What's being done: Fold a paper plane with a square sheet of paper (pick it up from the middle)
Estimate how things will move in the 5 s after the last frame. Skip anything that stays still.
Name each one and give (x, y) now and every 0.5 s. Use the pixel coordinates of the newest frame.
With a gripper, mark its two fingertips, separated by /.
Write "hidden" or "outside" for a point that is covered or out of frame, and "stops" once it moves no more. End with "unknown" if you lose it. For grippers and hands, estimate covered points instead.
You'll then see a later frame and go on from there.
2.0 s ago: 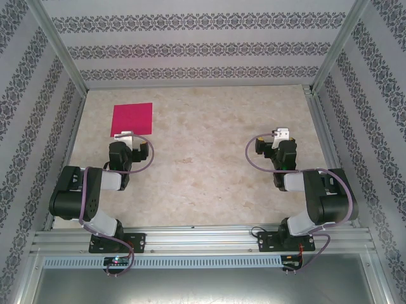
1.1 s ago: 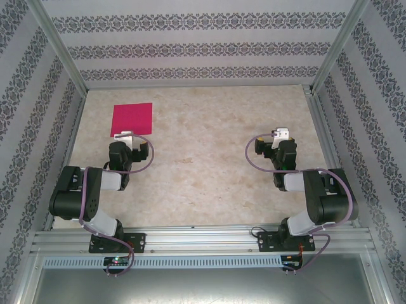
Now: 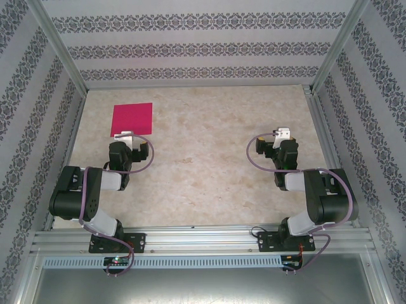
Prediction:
red square sheet of paper: (132, 119) (132, 119) (132, 119) (134, 123) (135, 128) (187, 151) (187, 151) (187, 151) (202, 155) (208, 157) (208, 158)
robot's left gripper: (121, 143)/(143, 143) (121, 143)/(143, 143) (110, 105)/(132, 97) (137, 119)/(153, 110) (146, 135)/(161, 123) (194, 161)/(212, 152) (161, 145)/(180, 134) (134, 163)/(152, 152) (137, 163)/(156, 155) (140, 163)/(159, 156) (150, 163)/(169, 157)
robot's right gripper: (262, 138)/(283, 138) (261, 137)/(282, 137) (260, 123)/(279, 127) (235, 135)/(250, 141) (229, 144)/(245, 151) (225, 157)/(243, 162) (208, 156)/(223, 161) (184, 155)/(199, 159) (200, 165)/(215, 167) (204, 157)/(220, 158) (198, 162)/(214, 161)

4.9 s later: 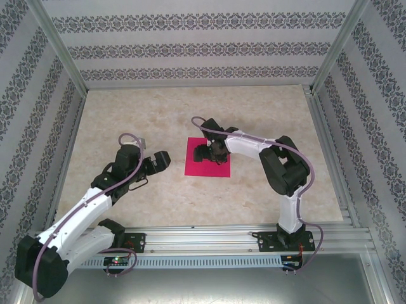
red square sheet of paper: (208, 157) (208, 164) (209, 165) (209, 164) (209, 164) (208, 164) (208, 165) (208, 165) (205, 165) (194, 154) (192, 153)
robot's left gripper: (148, 163)/(167, 157) (153, 164)/(171, 159) (153, 164)/(172, 159) (152, 162)/(171, 158) (152, 162)/(171, 158) (151, 163)/(171, 159) (151, 163)/(171, 159) (151, 163)/(171, 159) (151, 163)/(171, 159) (150, 164)/(170, 160) (158, 166)/(176, 160)
robot's right gripper: (198, 160)/(215, 160) (199, 169)/(215, 167) (197, 163)/(218, 161) (199, 164)/(220, 163) (199, 165)/(219, 165) (198, 165)/(218, 164) (198, 166)/(219, 165) (200, 168)/(219, 167) (203, 167)/(211, 167) (195, 156)/(200, 158) (193, 162)/(198, 166)

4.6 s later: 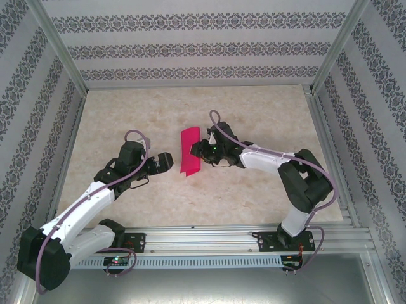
red square sheet of paper: (191, 151) (192, 154) (194, 157) (196, 159) (198, 159) (202, 156) (204, 156) (205, 161) stops
robot's left gripper: (151, 164)/(170, 159) (160, 167)/(178, 160) (167, 161)/(184, 155) (168, 160)/(186, 153) (169, 159)/(186, 153) (169, 158)/(187, 152) (169, 159)/(187, 153) (170, 159)/(187, 153) (172, 161)/(189, 154) stops
robot's right gripper: (191, 153)/(196, 156) (194, 162)/(202, 168) (201, 159)/(212, 164) (195, 160)/(206, 165) (197, 161)/(202, 164) (207, 155)/(212, 159) (202, 159)/(211, 166) (207, 162)/(218, 168) (207, 169)/(219, 173) (203, 165)/(214, 170) (205, 164)/(212, 167)

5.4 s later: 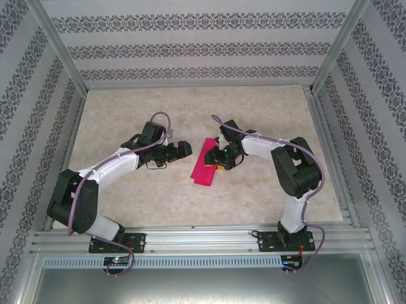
robot's left gripper: (173, 159)/(191, 153) (188, 160)/(196, 157) (199, 166)/(202, 165) (200, 168)/(203, 167) (200, 167)/(204, 165) (188, 154)/(194, 152) (187, 154)/(193, 153) (187, 155)/(193, 153) (187, 155)/(193, 153) (191, 161)/(195, 159) (199, 161)/(200, 161)

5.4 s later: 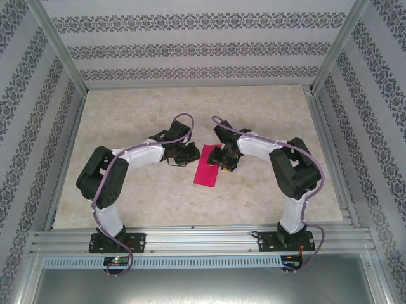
robot's left gripper: (197, 159)/(199, 158) (199, 160)/(200, 159) (192, 156)/(193, 156) (190, 157)/(192, 157) (190, 157)/(192, 157) (190, 157)/(192, 157) (191, 158)/(194, 157) (201, 159)/(201, 159) (205, 162)/(205, 162) stops
robot's right gripper: (212, 165)/(223, 169) (212, 165)/(223, 169) (213, 165)/(223, 169) (212, 165)/(223, 169) (213, 165)/(223, 169) (212, 165)/(223, 169) (212, 165)/(223, 169) (212, 165)/(223, 169) (212, 165)/(223, 169) (211, 163)/(224, 168) (210, 158)/(210, 158)

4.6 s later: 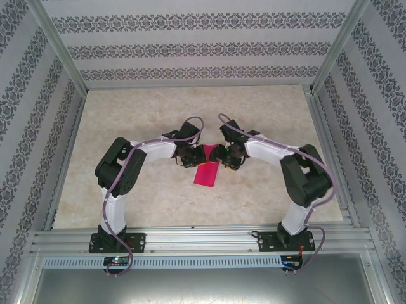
robot's right gripper: (213, 161)/(226, 166) (209, 160)/(209, 160) (214, 169)/(214, 169) (215, 170)/(215, 170) (212, 172)/(213, 172) (213, 173)/(214, 173) (211, 180)/(211, 180) (210, 177)/(211, 178) (210, 185)/(210, 185) (213, 162)/(214, 162) (214, 166)/(215, 167)

